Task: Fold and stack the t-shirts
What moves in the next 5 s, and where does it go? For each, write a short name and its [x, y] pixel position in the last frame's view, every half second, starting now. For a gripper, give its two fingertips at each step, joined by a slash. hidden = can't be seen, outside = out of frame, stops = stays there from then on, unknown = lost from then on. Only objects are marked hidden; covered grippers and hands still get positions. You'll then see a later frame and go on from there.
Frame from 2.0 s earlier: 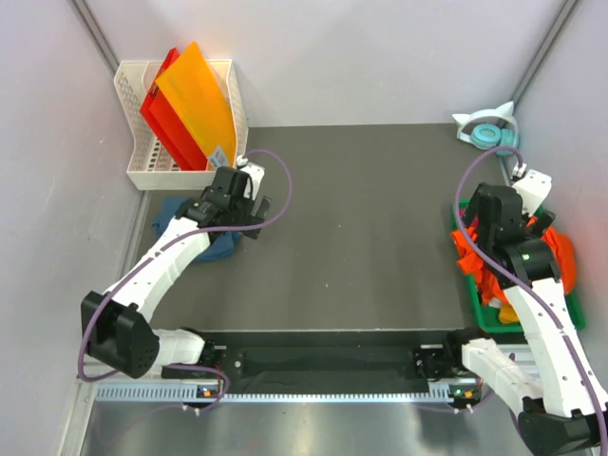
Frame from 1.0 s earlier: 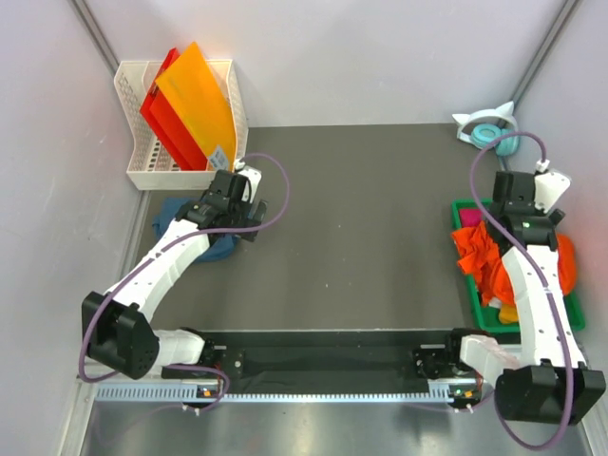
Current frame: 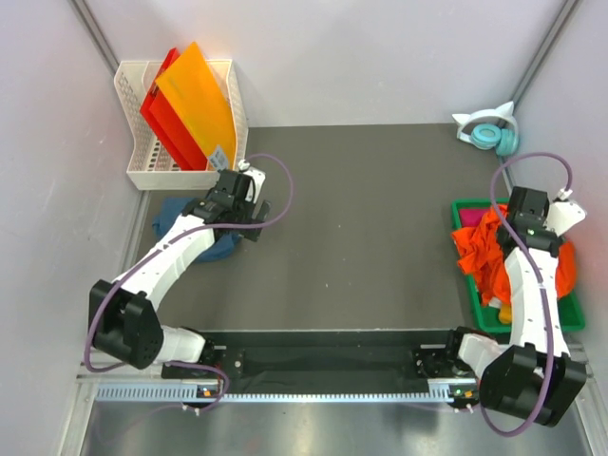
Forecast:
orange t-shirt: [512, 257] [512, 257] [488, 220] [325, 176] [287, 233] [298, 246] [298, 248] [298, 248] [307, 244] [357, 220] [356, 226]
robot's left gripper: [222, 218]/[253, 230] [227, 220]/[256, 232] [230, 216]/[258, 228] [231, 191]/[262, 204] [221, 196]/[253, 207] [222, 203]/[254, 215] [226, 209]/[257, 220] [227, 211]/[258, 222] [228, 213]/[257, 224] [234, 216]/[263, 227] [257, 218]/[283, 228]
robot's right gripper: [516, 241]/[529, 256] [512, 260]/[512, 260] [464, 180]/[464, 180] [330, 147]/[330, 147] [296, 221]/[296, 221] [321, 250]/[344, 246] [366, 281]/[384, 281] [356, 269]/[371, 271] [366, 267]/[366, 267] [428, 178]/[428, 178] [412, 229]/[412, 229]

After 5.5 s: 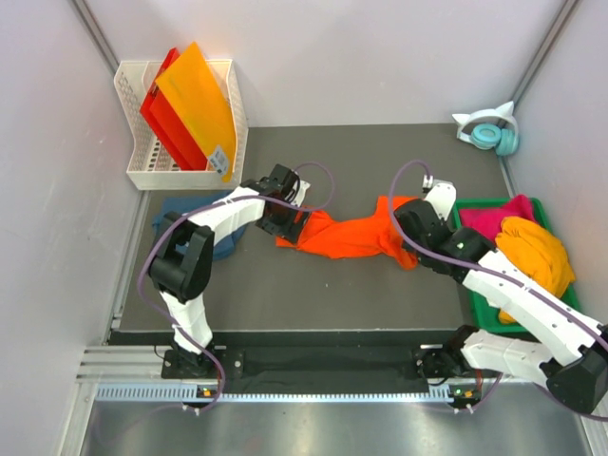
orange t-shirt: [355, 233] [355, 233] [339, 218] [324, 229] [329, 237] [336, 216] [338, 217] [339, 225] [338, 228] [343, 233] [345, 235]
robot's left gripper: [274, 233]/[296, 243] [283, 237]/[283, 237] [230, 138]/[230, 138] [233, 186]/[233, 186] [230, 161]/[230, 161] [214, 83]/[214, 83] [225, 215]/[225, 215] [224, 212]/[224, 212] [226, 214]/[240, 218] stops
robot's right gripper: [414, 235]/[414, 235] [417, 242]/[417, 242] [472, 171]/[472, 171] [448, 215]/[448, 215] [457, 205]/[457, 205] [509, 98]/[509, 98] [457, 241]/[457, 241] [461, 244]/[461, 244] [438, 239]/[456, 246] [415, 196]/[432, 202] [382, 189]/[393, 191]

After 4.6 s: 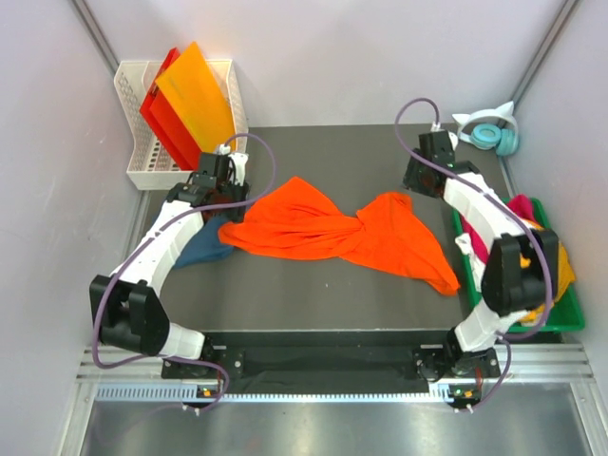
orange t-shirt: [345, 235] [345, 235] [345, 235] [345, 235] [345, 235] [352, 234] [359, 237] [357, 239] [357, 239] [359, 238] [361, 236]
robot's left gripper: [227, 211]/[243, 215] [223, 210]/[239, 214] [223, 213]/[238, 217] [223, 215]/[238, 219] [223, 219]/[238, 223] [226, 225]/[240, 229] [227, 228]/[241, 231] [233, 234]/[247, 237] [241, 233]/[254, 236] [249, 236]/[249, 236] [234, 188]/[234, 188]
robot's right gripper: [406, 186]/[421, 190] [379, 190]/[390, 191] [381, 193]/[390, 194] [387, 198]/[387, 198] [396, 193]/[396, 193] [417, 195]/[417, 195] [433, 213]/[433, 213] [429, 227]/[429, 227] [428, 227]/[428, 227] [428, 227]/[428, 227] [435, 204]/[435, 204]

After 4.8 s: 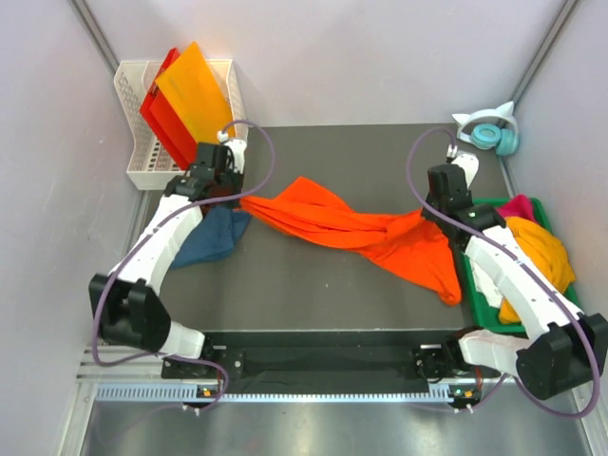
orange t-shirt: [362, 235] [360, 238] [357, 242] [356, 243] [356, 243] [356, 243] [356, 243] [356, 245] [333, 224] [331, 213] [329, 238]
robot's left gripper: [237, 200]/[237, 200] [244, 224]/[244, 224] [251, 261]/[251, 261] [254, 216]/[275, 225] [261, 209]/[279, 216] [267, 208]/[277, 212] [270, 210]/[276, 212] [271, 219]/[271, 219] [244, 152]/[244, 152] [223, 159]/[223, 159] [228, 213]/[228, 213]
robot's right gripper: [433, 207]/[433, 207] [436, 219]/[436, 219] [442, 225]/[442, 225] [439, 226]/[439, 226] [437, 226]/[437, 226] [435, 226]/[435, 226] [434, 225]/[434, 225] [434, 224]/[434, 224] [439, 205]/[439, 205] [451, 185]/[451, 185] [442, 248]/[442, 248]

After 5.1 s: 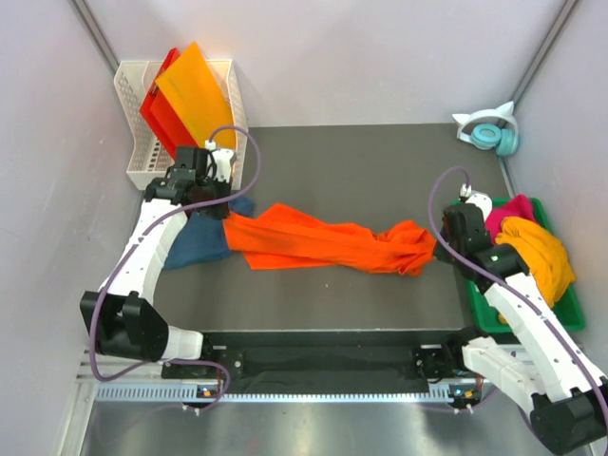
orange t-shirt: [329, 242] [335, 251] [335, 251] [330, 244] [323, 235] [319, 227] [324, 234] stops
robot's left gripper: [228, 214]/[228, 214] [231, 221]/[231, 221] [232, 215]/[232, 215] [241, 186]/[241, 186] [240, 157]/[240, 157] [241, 148]/[241, 148] [239, 176]/[239, 176] [238, 178]/[238, 178] [238, 183]/[238, 183] stops
robot's right gripper: [441, 246]/[441, 246] [435, 245]/[442, 247] [440, 256]/[445, 257] [431, 254]/[437, 255] [414, 263]/[421, 263] [403, 261]/[410, 261] [364, 252]/[371, 251] [362, 249]/[369, 248] [380, 236]/[387, 236] [394, 250]/[403, 250] [391, 253]/[399, 253]

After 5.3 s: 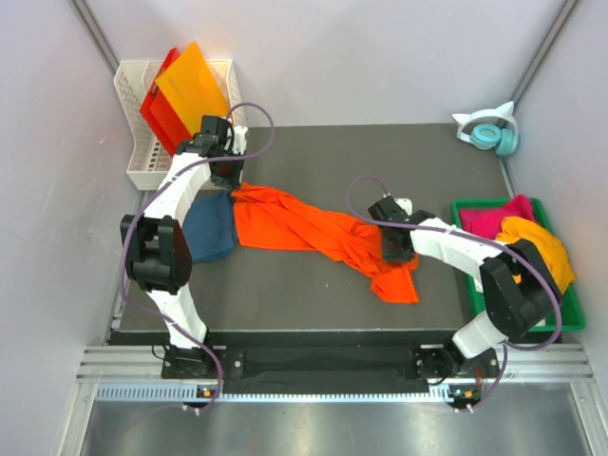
orange t-shirt: [324, 237] [334, 215] [338, 196] [320, 198] [318, 211] [333, 136] [344, 146] [333, 197] [323, 230] [337, 229] [350, 228]
robot's left gripper: [238, 188]/[238, 188] [236, 186]/[236, 186] [198, 123]/[198, 123] [147, 131]/[147, 131] [178, 142]/[178, 142] [193, 74]/[193, 74] [180, 137]/[180, 137] [114, 105]/[114, 105] [180, 105]/[180, 105] [143, 82]/[143, 82] [133, 154]/[133, 154]
robot's right gripper: [393, 259]/[397, 259] [403, 237]/[403, 237] [462, 141]/[462, 141] [539, 110]/[539, 110] [477, 121]/[477, 121] [474, 68]/[474, 68] [500, 126]/[500, 126] [587, 81]/[587, 81] [497, 77]/[497, 77] [541, 72]/[541, 72] outside

